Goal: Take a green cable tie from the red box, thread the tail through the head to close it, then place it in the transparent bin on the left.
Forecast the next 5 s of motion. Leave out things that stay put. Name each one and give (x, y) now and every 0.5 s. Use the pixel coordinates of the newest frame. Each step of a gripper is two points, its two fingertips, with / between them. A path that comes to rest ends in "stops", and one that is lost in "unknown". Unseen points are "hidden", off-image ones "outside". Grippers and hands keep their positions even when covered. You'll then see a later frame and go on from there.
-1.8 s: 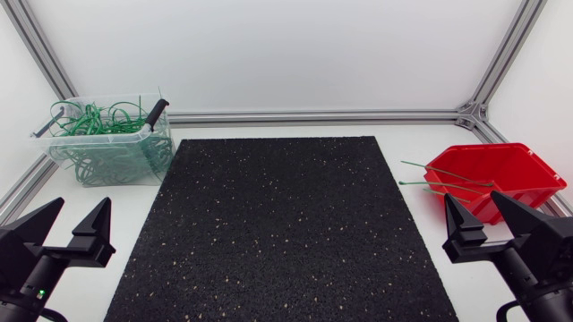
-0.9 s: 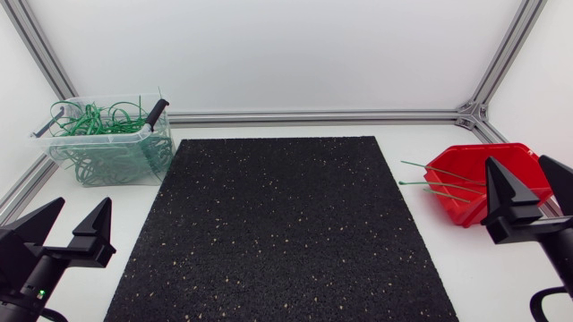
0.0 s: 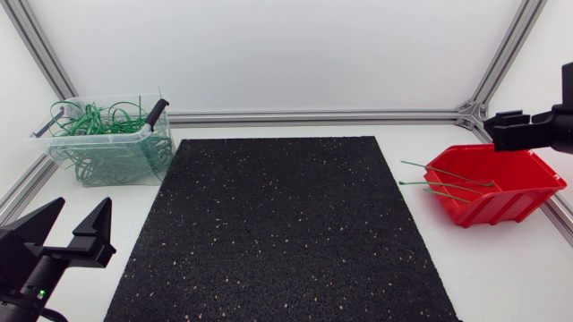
green cable tie: (455, 198) (455, 198) (455, 198) (455, 198) (455, 198) (457, 200) (461, 195) (467, 171) (457, 152) (386, 167) (344, 203)
robot's right gripper: (478, 126)/(532, 119) (451, 171)/(483, 153) (454, 202)/(461, 171) (450, 204)/(447, 180) (439, 206)/(436, 190) (438, 207)/(437, 201) (439, 194)/(439, 193) (453, 167)/(453, 166) (428, 129)/(428, 128) (332, 158)/(332, 157) (273, 202)/(275, 196)

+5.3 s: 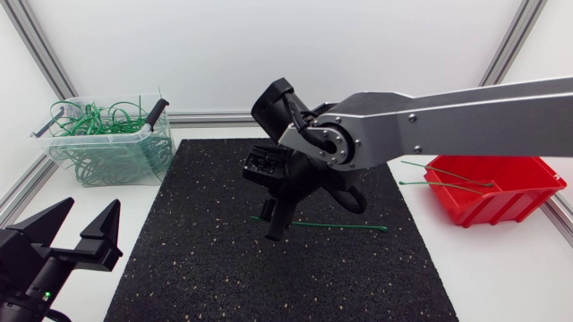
green cable tie: (318, 224) (318, 224) (318, 224) (318, 224) (318, 224) (317, 223) (316, 220) (314, 216) (312, 210) (298, 200) (271, 205)
robot's left gripper: (76, 199)/(124, 202) (79, 199)/(127, 203) (83, 200)/(131, 204) (84, 200)/(133, 206) (85, 200)/(132, 206) (86, 200)/(134, 207) (86, 201)/(134, 207) (87, 201)/(134, 207) (93, 205)/(135, 211) (128, 210)/(161, 221) (172, 192)/(193, 211)
robot's right gripper: (262, 218)/(270, 196) (321, 216)/(329, 189) (364, 221)/(369, 195) (375, 236)/(376, 222) (373, 235)/(374, 227) (372, 239)/(372, 234) (368, 263)/(368, 257) (372, 258)/(372, 257) (378, 201)/(378, 201) (366, 167)/(366, 167) (333, 164)/(333, 164)

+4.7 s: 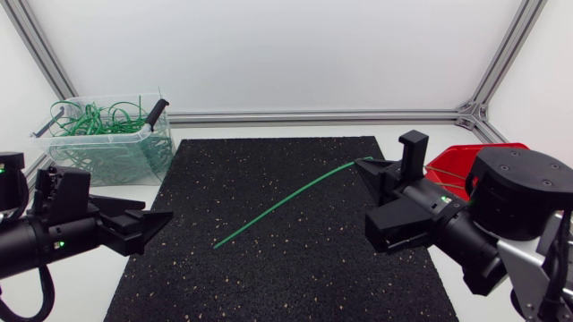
green cable tie: (289, 197) (258, 210) (235, 217) (221, 218) (215, 220) (214, 222) (212, 224) (212, 221) (211, 216) (220, 201) (229, 185)
robot's left gripper: (148, 205)/(177, 216) (197, 197)/(211, 215) (227, 199)/(229, 220) (246, 197)/(244, 214) (253, 202)/(251, 211) (250, 202)/(249, 206) (250, 203)/(249, 206) (250, 204)/(250, 204) (249, 199)/(249, 199) (256, 173)/(256, 173) (263, 162)/(263, 162)
robot's right gripper: (354, 162)/(354, 162) (320, 169)/(320, 169) (299, 174)/(299, 174) (279, 169)/(279, 169) (275, 169)/(275, 169) (272, 171)/(272, 171) (272, 175)/(272, 175) (273, 175)/(273, 174) (283, 170)/(282, 154) (298, 159)/(304, 136) (284, 173)/(292, 154)

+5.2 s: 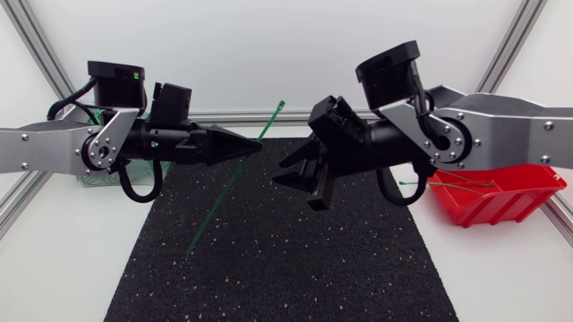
green cable tie: (233, 179) (236, 166) (238, 165) (237, 169) (242, 174) (253, 195) (267, 219) (265, 229) (260, 235) stops
robot's left gripper: (263, 148)/(263, 148) (264, 133)/(264, 133) (266, 131)/(266, 131) (266, 130)/(266, 130) (265, 132)/(266, 133) (240, 132)/(239, 131) (254, 153)/(253, 155) (264, 162)/(264, 164) stops
robot's right gripper: (270, 181)/(277, 165) (248, 172)/(254, 162) (237, 164)/(240, 159) (233, 164)/(234, 163) (235, 168)/(235, 168) (253, 205)/(253, 205) (266, 224)/(266, 224) (260, 238)/(260, 238) stops

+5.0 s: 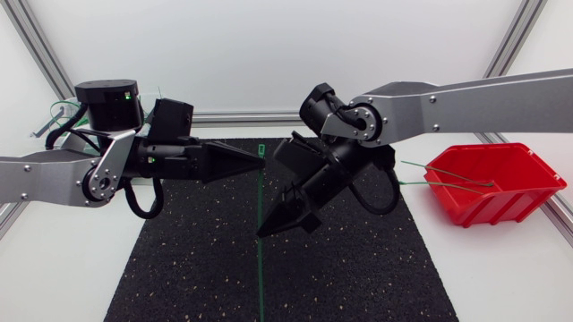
green cable tie: (260, 234) (263, 234) (264, 234) (264, 234) (264, 236) (249, 232) (234, 221) (228, 217) (227, 225) (218, 233) (217, 233)
robot's left gripper: (266, 165)/(266, 166) (265, 166)/(265, 167) (267, 167)/(268, 168) (268, 167)/(268, 168) (270, 171)/(270, 171) (252, 165)/(252, 165) (232, 153)/(232, 153) (227, 146)/(227, 146) (228, 150)/(228, 150) (227, 157)/(227, 157) (229, 155)/(229, 155)
robot's right gripper: (256, 237)/(256, 237) (260, 236)/(260, 236) (260, 237)/(260, 237) (259, 235)/(259, 235) (258, 238)/(258, 238) (269, 240)/(273, 218) (306, 234)/(315, 197) (303, 236)/(310, 190) (293, 194)/(295, 143) (280, 201)/(259, 163) (244, 232)/(207, 214)

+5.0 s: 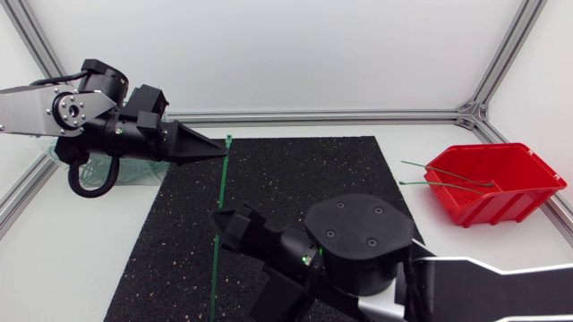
robot's left gripper: (229, 155)/(229, 155) (230, 161)/(230, 161) (231, 164)/(231, 164) (229, 166)/(229, 166) (230, 166)/(230, 166) (230, 167)/(230, 167) (230, 167)/(230, 167) (230, 168)/(230, 168) stops
robot's right gripper: (244, 232)/(207, 214) (219, 288)/(178, 282) (215, 299)/(176, 296) (202, 297)/(180, 295) (198, 296)/(187, 295) (193, 305)/(187, 305) (199, 303)/(194, 303) (198, 297)/(196, 297) (198, 296)/(197, 296) (200, 296)/(197, 295) (201, 301)/(196, 301)

